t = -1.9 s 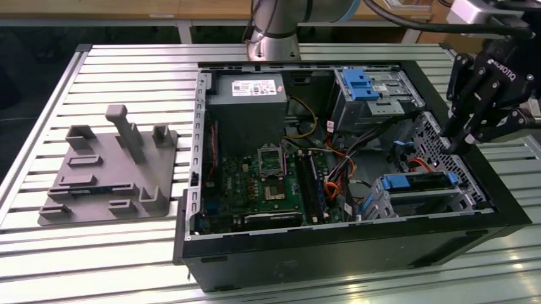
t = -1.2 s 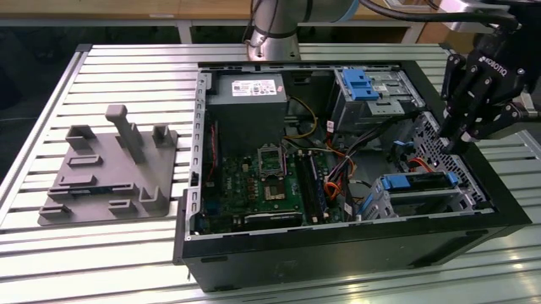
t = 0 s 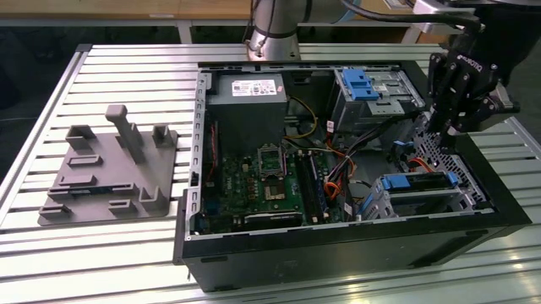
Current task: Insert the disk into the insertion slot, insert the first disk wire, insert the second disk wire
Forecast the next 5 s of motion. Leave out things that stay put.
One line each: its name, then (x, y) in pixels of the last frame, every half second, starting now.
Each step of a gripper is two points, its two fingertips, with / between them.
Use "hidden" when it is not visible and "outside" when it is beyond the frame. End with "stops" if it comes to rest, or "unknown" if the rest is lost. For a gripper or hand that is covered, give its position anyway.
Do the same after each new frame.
gripper: (432, 133)/(442, 145) (422, 135)/(431, 146) (417, 137)/(427, 149) (414, 138)/(424, 149) (406, 141)/(416, 152) (404, 143)/(415, 154) stops

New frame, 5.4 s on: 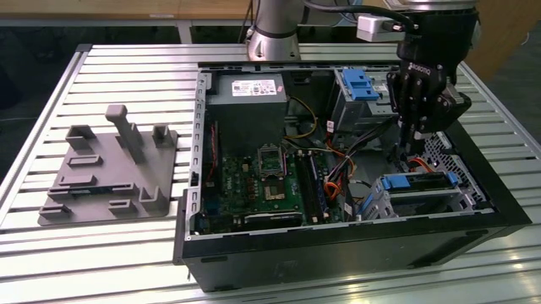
gripper: (403, 146)/(413, 154) (404, 148)/(411, 154) (404, 148)/(411, 154) (405, 150)/(409, 153) (406, 151)/(408, 153) (406, 151)/(408, 153) (406, 151)/(408, 153) (403, 151)/(405, 153) (402, 151)/(403, 152) stops

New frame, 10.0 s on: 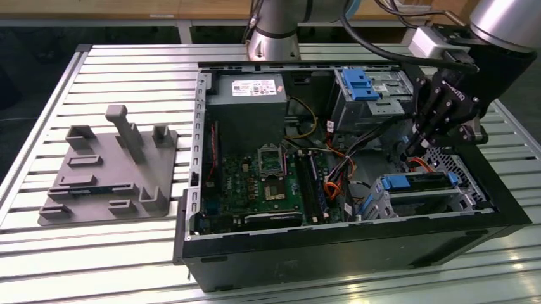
black disk power cable with blue tape: (405, 150) (406, 151) (406, 151) (407, 152) (408, 153) (409, 154) (410, 155) (412, 155) (414, 155) stops
gripper: (411, 151)/(413, 153) (411, 151)/(413, 153) (413, 153)/(414, 155) (415, 157)/(417, 159) (416, 158)/(417, 160) (416, 157)/(417, 160) (416, 157)/(417, 160) (418, 155)/(419, 158) (420, 159)/(422, 161) (426, 162)/(427, 165) (427, 162)/(428, 165)

